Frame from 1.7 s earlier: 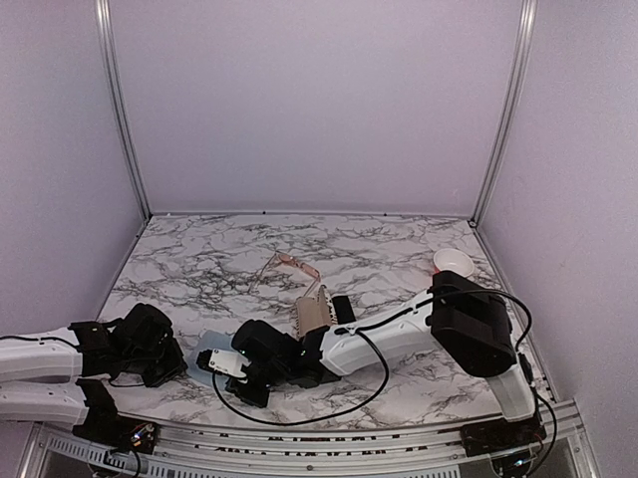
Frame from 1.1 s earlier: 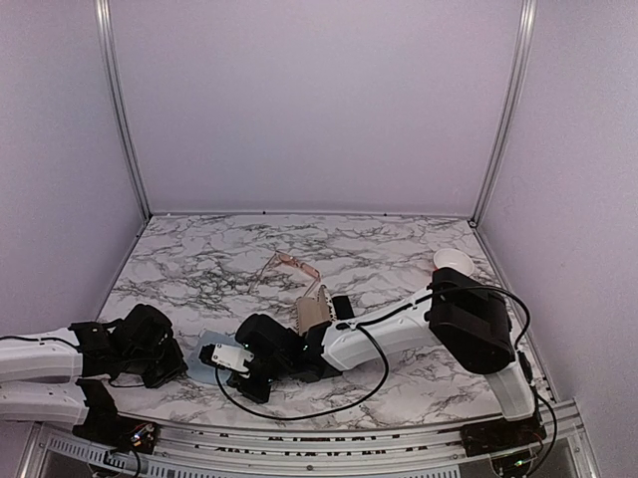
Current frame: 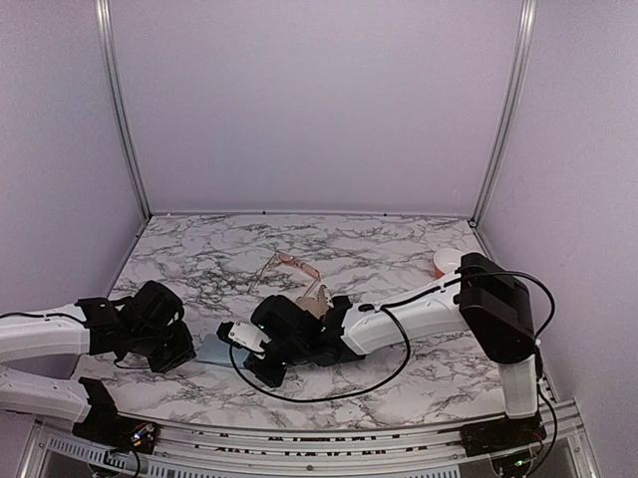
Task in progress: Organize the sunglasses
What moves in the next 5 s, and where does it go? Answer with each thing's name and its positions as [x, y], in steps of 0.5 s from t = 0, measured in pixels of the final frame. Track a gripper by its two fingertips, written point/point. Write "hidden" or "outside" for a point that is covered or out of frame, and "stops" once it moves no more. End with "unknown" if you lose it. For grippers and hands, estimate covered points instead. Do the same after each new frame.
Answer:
robot's left gripper: [193, 354]/[193, 354] [195, 347]/[195, 347] [199, 344]/[199, 344] [199, 342]/[199, 342] [199, 345]/[199, 345] [200, 340]/[201, 339] [196, 338]/[198, 337] [191, 323]/[213, 312] [183, 323]/[201, 318] [184, 325]/[200, 321] [185, 328]/[201, 323]
robot's right gripper: [248, 367]/[248, 367] [248, 357]/[249, 357] [252, 352]/[253, 352] [252, 351]/[252, 350] [252, 350]/[253, 349] [252, 351]/[257, 343] [252, 343]/[258, 335] [258, 347]/[263, 339] [246, 355]/[248, 350] [252, 358]/[253, 353] [253, 355]/[256, 350]

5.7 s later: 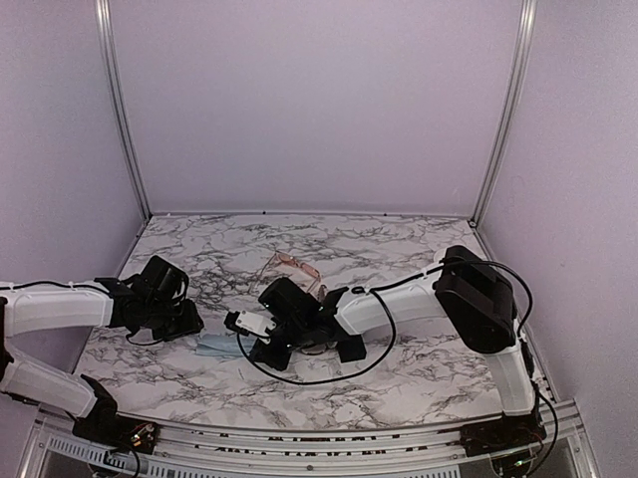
light blue cleaning cloth: [228, 347] [228, 347] [228, 347] [228, 347] [228, 347] [228, 347] [227, 347] [233, 347] [251, 352] [274, 363] [294, 372]
robot's left gripper: [186, 329]/[202, 324] [185, 325]/[199, 321] [202, 323]/[217, 322] [176, 300]/[193, 301] [174, 300]/[191, 301] [174, 300]/[191, 302] [174, 301]/[191, 302] [177, 303]/[194, 305] [209, 338]/[224, 345] [231, 354]/[243, 366] [252, 383]/[259, 396]
robot's right gripper: [253, 358]/[255, 355] [255, 356]/[255, 356] [265, 358]/[268, 352] [262, 354]/[265, 348] [258, 354]/[260, 348] [257, 357]/[259, 351] [255, 357]/[255, 356] [259, 358]/[259, 358] [283, 365]/[283, 365] [304, 377]/[304, 377] [327, 386]/[327, 386]

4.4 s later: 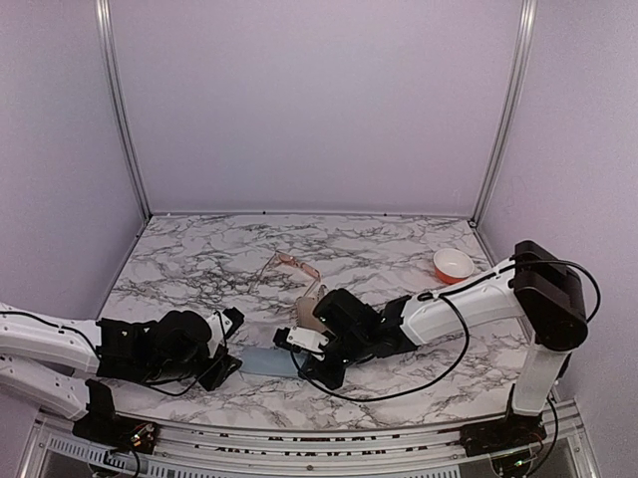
light blue cleaning cloth: [271, 361] [293, 372] [305, 375] [306, 375] [306, 375] [308, 375] [312, 375] [311, 370] [307, 359] [302, 342] [298, 331]
robot's left gripper: [227, 353]/[240, 365] [251, 381]/[258, 393] [268, 388]/[271, 400] [281, 384]/[282, 390] [277, 382]/[279, 391] [278, 389]/[279, 393] [286, 387]/[286, 387] [277, 381]/[277, 381] [278, 347]/[278, 347] [276, 324]/[276, 324] [280, 301]/[280, 301]
robot's right gripper: [301, 375]/[301, 375] [324, 385]/[324, 385] [333, 387]/[333, 387] [334, 387]/[334, 387] [335, 385]/[335, 385] [340, 385]/[340, 385] [341, 385]/[341, 385] [333, 372]/[333, 372] [327, 357]/[327, 357] [319, 347]/[319, 347] [307, 351]/[307, 351]

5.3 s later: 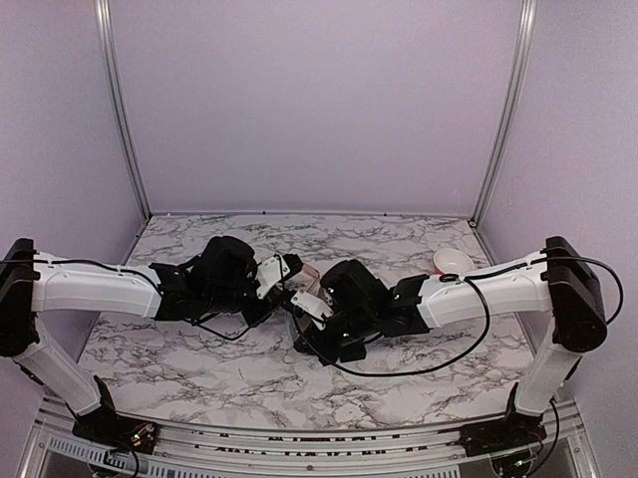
light blue cleaning cloth: [295, 327] [291, 326] [296, 326] [302, 326] [305, 326] [308, 326] [308, 325] [308, 323] stops
robot's left gripper: [281, 295]/[281, 295] [281, 295]/[281, 295] [294, 294]/[294, 294] [302, 295]/[302, 295] [309, 295]/[309, 295] [309, 300]/[309, 300] [303, 300]/[303, 300] [304, 298]/[307, 303] [306, 282]/[311, 292] [285, 263]/[297, 279] [224, 227]/[258, 238]
robot's right gripper: [297, 347]/[297, 347] [290, 344]/[290, 344] [299, 340]/[299, 340] [309, 339]/[310, 339] [318, 341]/[318, 341] [325, 347]/[325, 347] [325, 346]/[325, 346] [323, 345]/[328, 342] [318, 333]/[327, 328] [306, 318]/[315, 310] [311, 291]/[326, 281]

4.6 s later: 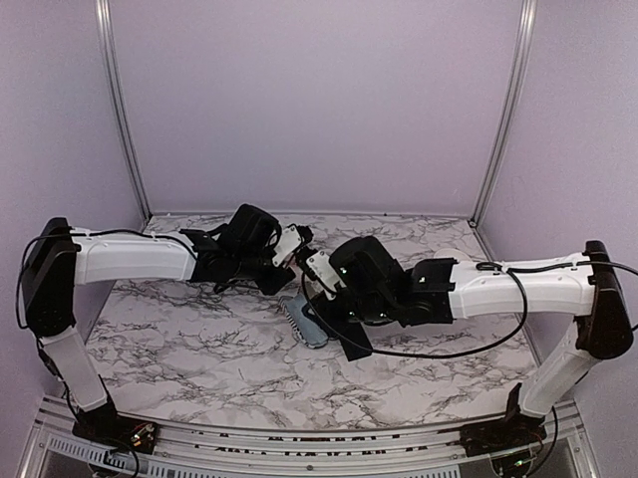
pink sunglasses: [291, 269] [291, 269] [291, 269] [291, 269] [291, 269] [291, 269] [292, 267] [292, 260] [287, 234] [282, 200] [297, 193]
robot's left gripper: [278, 259]/[293, 278] [216, 226]/[249, 233] [226, 255]/[248, 256] [236, 269]/[256, 273] [242, 283]/[255, 286] [245, 288]/[251, 290] [248, 289]/[249, 290] [248, 279]/[248, 280] [241, 255]/[242, 255] [234, 221]/[234, 222] [244, 206]/[245, 207]
robot's right gripper: [305, 311]/[315, 303] [312, 290]/[327, 280] [317, 290]/[331, 281] [322, 290]/[339, 280] [328, 291]/[345, 282] [329, 293]/[346, 284] [329, 293]/[346, 284] [331, 293]/[348, 285] [332, 291]/[350, 283] [342, 272]/[369, 260] [345, 248]/[380, 229]

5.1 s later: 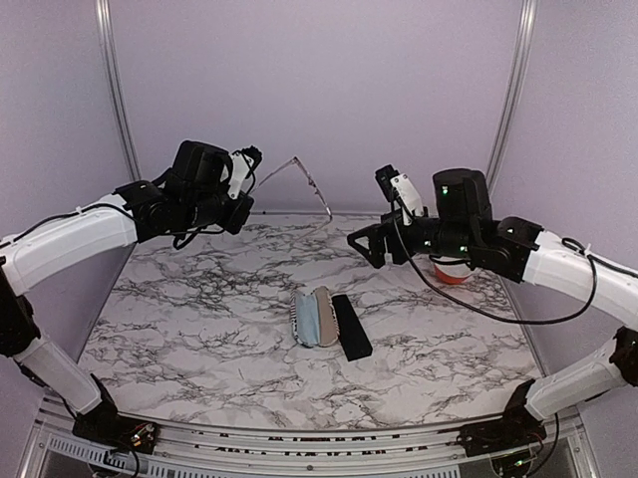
pink sunglasses: [302, 192] [306, 210] [306, 211] [306, 210] [307, 209] [306, 207] [305, 207] [304, 207] [299, 208] [290, 220] [288, 225]
robot's left gripper: [243, 201]/[244, 202] [243, 211]/[244, 212] [245, 217]/[245, 218] [246, 218]/[247, 218] [247, 217]/[247, 217] [265, 230]/[267, 231] [278, 240]/[290, 252] [250, 205]/[265, 222] [260, 219]/[273, 227] [270, 222]/[282, 230] [274, 230]/[286, 238]
robot's right gripper: [350, 239]/[382, 221] [356, 230]/[366, 226] [327, 234]/[332, 237] [322, 240]/[323, 242] [321, 241]/[322, 242] [314, 243]/[316, 245] [308, 241]/[311, 243] [312, 244]/[314, 245] [309, 253]/[309, 252] [297, 263]/[298, 261] [293, 265]/[294, 263]

